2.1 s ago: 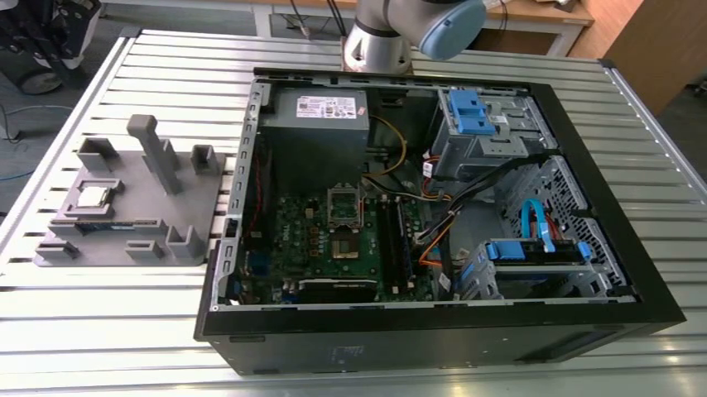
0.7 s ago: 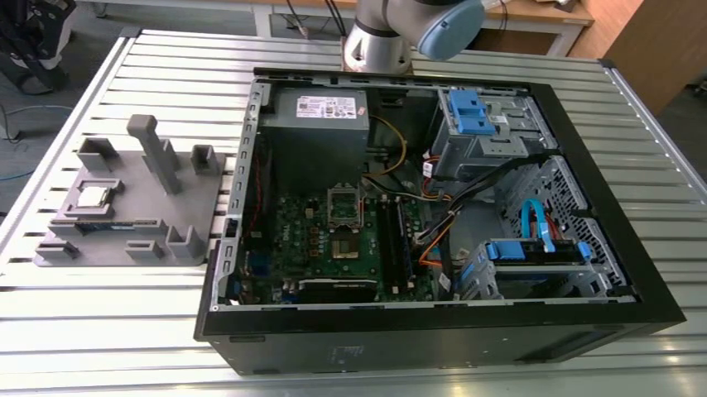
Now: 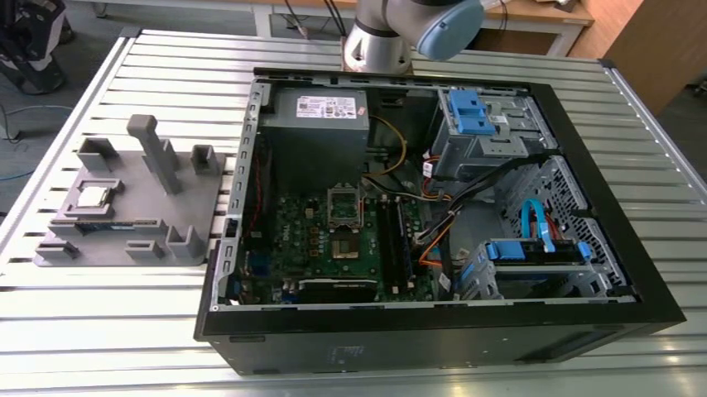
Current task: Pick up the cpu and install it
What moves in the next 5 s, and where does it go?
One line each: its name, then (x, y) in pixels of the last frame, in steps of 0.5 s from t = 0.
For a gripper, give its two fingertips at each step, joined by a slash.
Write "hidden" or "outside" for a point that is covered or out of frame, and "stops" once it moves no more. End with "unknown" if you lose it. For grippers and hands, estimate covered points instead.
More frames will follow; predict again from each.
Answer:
gripper: (55, 94)/(54, 94) (53, 97)/(53, 97) (57, 103)/(56, 103) (60, 109)/(60, 109) (64, 116)/(63, 116) (67, 122)/(67, 122) (70, 127)/(70, 127) (73, 133)/(73, 133) (76, 138)/(76, 138) (78, 143)/(78, 143) (80, 147)/(80, 147)

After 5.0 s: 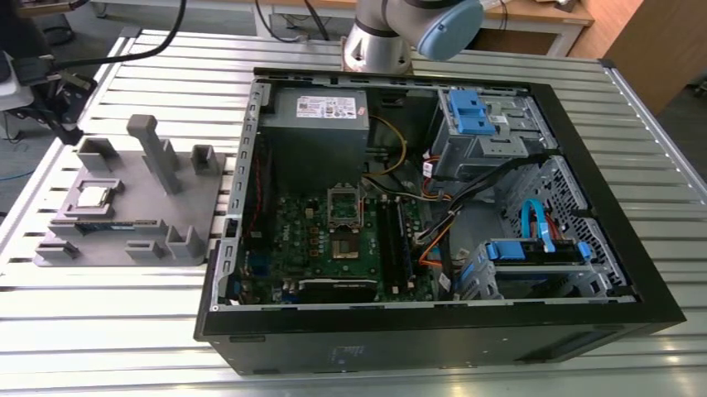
gripper: (80, 147)/(80, 147) (81, 152)/(81, 152) (83, 157)/(83, 157) (85, 160)/(85, 160) (86, 163)/(85, 163) (85, 167)/(84, 167) (85, 172)/(84, 172) stops

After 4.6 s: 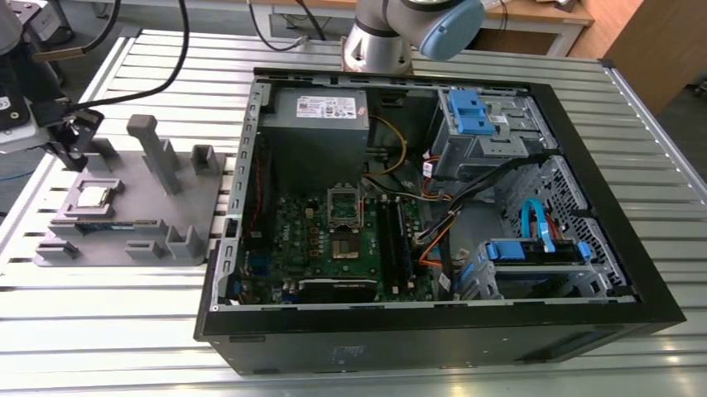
gripper: (85, 174)/(85, 174) (86, 177)/(86, 177) (87, 181)/(86, 181) (87, 183)/(86, 183) (88, 186)/(88, 186) (90, 187)/(89, 187) (90, 189)/(90, 189) (92, 192)/(92, 192) stops

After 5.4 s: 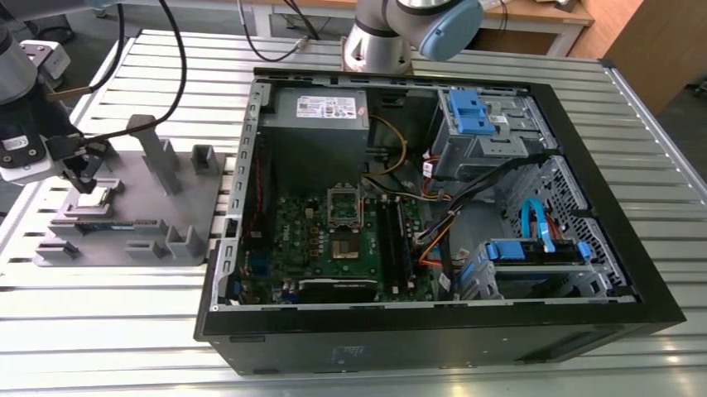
gripper: (95, 196)/(95, 196) (95, 196)/(95, 196) (95, 196)/(95, 196) (98, 196)/(93, 196) (105, 196)/(86, 196) (110, 196)/(79, 195) (111, 197)/(80, 196) (114, 200)/(83, 199) stops

